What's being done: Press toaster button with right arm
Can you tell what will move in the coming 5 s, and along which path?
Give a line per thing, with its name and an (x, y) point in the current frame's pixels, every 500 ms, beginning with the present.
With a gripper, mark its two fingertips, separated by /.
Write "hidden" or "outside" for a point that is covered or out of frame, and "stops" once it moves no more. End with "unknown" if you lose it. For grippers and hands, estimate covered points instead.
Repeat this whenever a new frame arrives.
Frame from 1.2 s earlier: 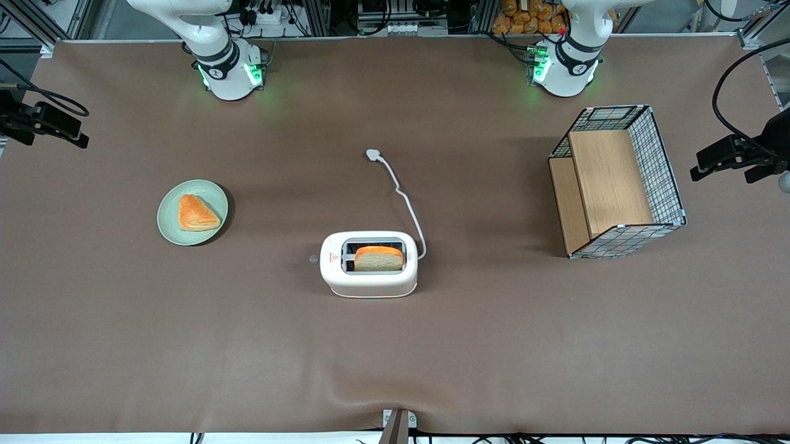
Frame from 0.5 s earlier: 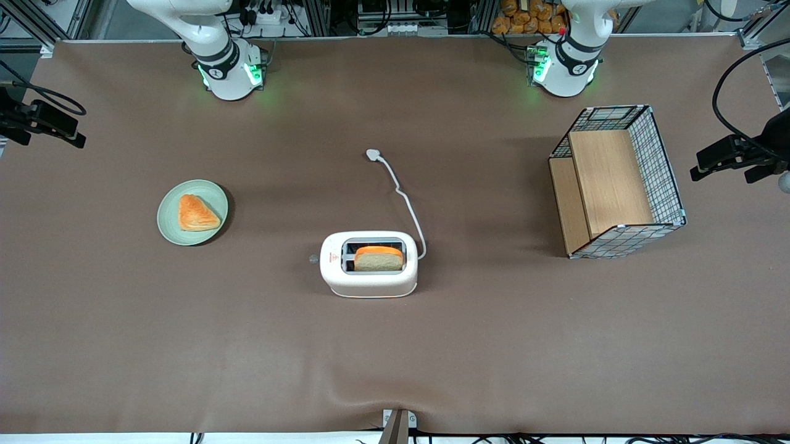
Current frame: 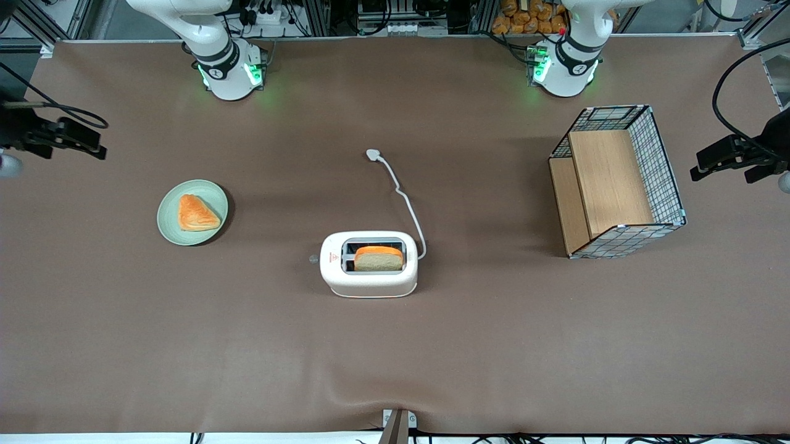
gripper: (55, 155)/(104, 155) (110, 176)/(150, 175) (176, 202)/(206, 202) (243, 236)/(273, 234) (283, 247)/(300, 246) (308, 254)/(309, 254) (315, 258)/(315, 257) (315, 260)/(315, 260) (316, 263)/(317, 263) (317, 264)/(317, 264) (304, 269)/(304, 269)

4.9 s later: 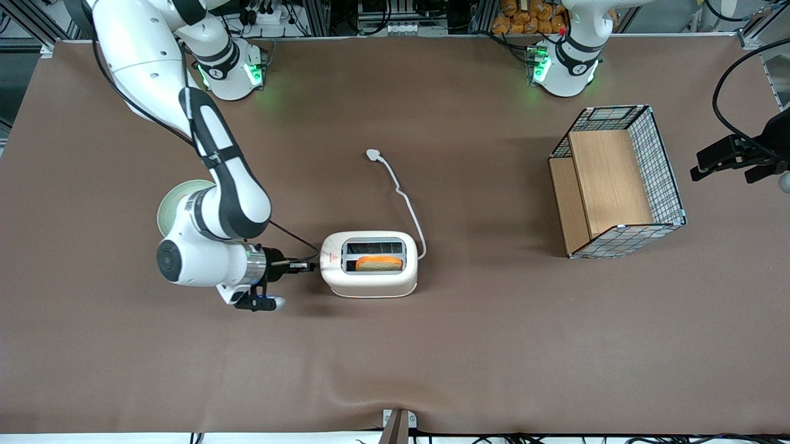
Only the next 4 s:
gripper: (312, 267)/(312, 267) (259, 263)/(266, 263) (166, 255)/(201, 251) (98, 214)/(140, 210) (76, 172)/(119, 171) (61, 155)/(107, 158) (45, 155)/(94, 159) stops

